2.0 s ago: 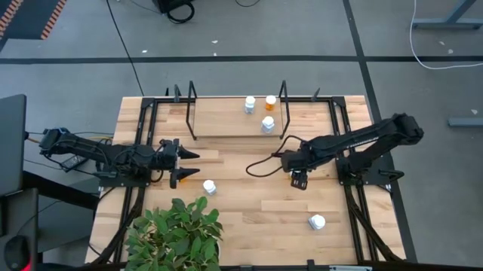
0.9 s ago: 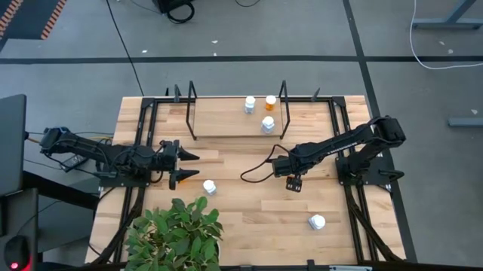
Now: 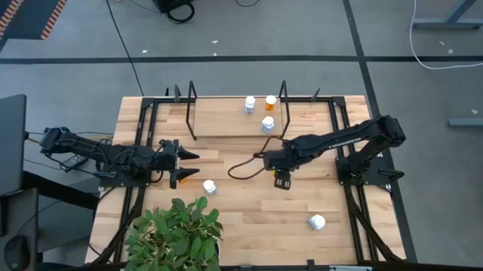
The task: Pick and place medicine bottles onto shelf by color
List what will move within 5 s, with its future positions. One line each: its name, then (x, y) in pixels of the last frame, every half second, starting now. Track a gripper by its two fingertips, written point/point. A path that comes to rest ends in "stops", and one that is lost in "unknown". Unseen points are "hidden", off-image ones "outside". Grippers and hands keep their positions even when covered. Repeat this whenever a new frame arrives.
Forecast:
orange medicine bottle with white cap: (277, 168) (258, 154) (246, 146) hidden (250, 123) stops
robot's right gripper: (278, 173)/(280, 163) (262, 162)/(264, 151) (245, 143)/(246, 132) (250, 126)/(252, 117) (250, 126)/(251, 116) (251, 128)/(252, 118) (249, 128)/(251, 118) (249, 128)/(251, 118) (249, 128)/(251, 117) (251, 125)/(253, 114) (248, 123)/(248, 119)

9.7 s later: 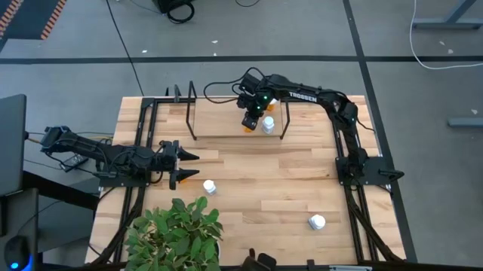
robot's left gripper: (200, 158)/(199, 171) (199, 160)/(199, 172) (199, 159)/(199, 172) (201, 160)/(201, 172) (206, 158)/(208, 172) (214, 168)/(215, 183) (198, 171)/(200, 185) (175, 168)/(182, 180) (172, 164)/(181, 178) (171, 165)/(182, 178) (171, 172)/(183, 184)
robot's right gripper: (247, 124)/(247, 124) (247, 121)/(247, 120) (250, 125)/(250, 123) (266, 162)/(266, 160) (266, 163)/(266, 161) (268, 167)/(268, 165) (269, 172)/(269, 170) stops

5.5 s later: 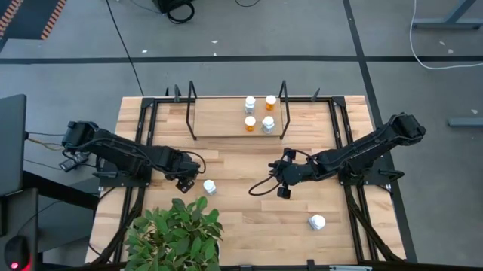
orange medicine bottle with white cap: hidden hidden (187, 172) (196, 158) hidden hidden hidden hidden hidden hidden hidden
robot's left gripper: (173, 173)/(183, 183) (176, 172)/(183, 179) (182, 170)/(188, 177) (195, 147)/(200, 155) (215, 124)/(220, 132) (224, 106)/(229, 114) (223, 102)/(229, 109) (223, 104)/(230, 110) (222, 110)/(228, 118) (227, 118)/(232, 126) (225, 122)/(229, 130)

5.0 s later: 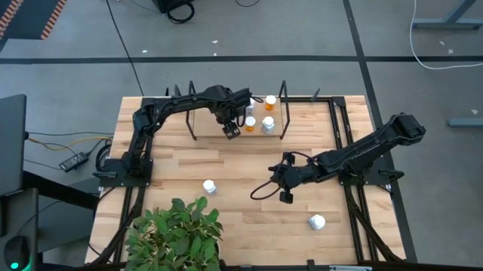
robot's left gripper: (225, 122)/(229, 130) (224, 119)/(230, 129) (224, 119)/(230, 130) (224, 119)/(230, 131) (223, 117)/(233, 131) (225, 115)/(234, 130) (226, 113)/(233, 130) (225, 119)/(232, 130) (224, 131)/(224, 132) (228, 134)/(228, 134) (227, 130)/(227, 130)

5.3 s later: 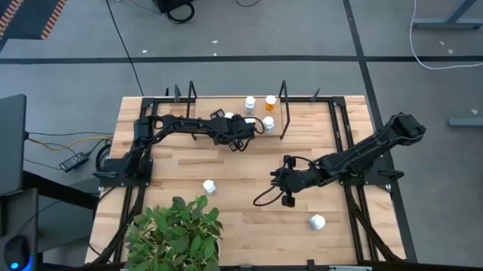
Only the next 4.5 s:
orange medicine bottle with white cap: (229, 120) hidden hidden hidden (231, 111) hidden (229, 106) stops
robot's left gripper: (227, 126)/(227, 127) (229, 121)/(229, 121) (227, 116)/(227, 116) (228, 117)/(228, 117) (234, 117)/(234, 117) (230, 112)/(230, 112) (236, 123)/(236, 123) (244, 142)/(244, 143) (241, 157)/(242, 164) (225, 164)/(226, 179)
robot's right gripper: (271, 184)/(272, 182) (271, 183)/(271, 181) (271, 183)/(271, 181) (271, 183)/(271, 181) (271, 182)/(271, 179) (271, 182)/(271, 179) (271, 182)/(271, 179) (278, 188)/(278, 186) (279, 190)/(279, 188) (269, 186)/(269, 184)

